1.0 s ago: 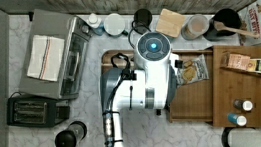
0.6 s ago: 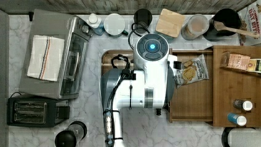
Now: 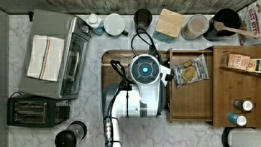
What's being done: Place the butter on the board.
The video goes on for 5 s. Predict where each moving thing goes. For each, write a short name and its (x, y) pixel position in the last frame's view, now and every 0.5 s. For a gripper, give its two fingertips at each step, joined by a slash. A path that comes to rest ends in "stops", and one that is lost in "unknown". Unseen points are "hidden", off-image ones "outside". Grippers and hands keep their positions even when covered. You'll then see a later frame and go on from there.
gripper: (142, 78)/(140, 75) (128, 92)/(127, 89) (118, 97)/(116, 94) (114, 97)/(113, 94) (113, 95)/(111, 92) (114, 100)/(113, 97) (115, 104)/(112, 96) (116, 108)/(111, 93) (116, 106)/(111, 92) stops

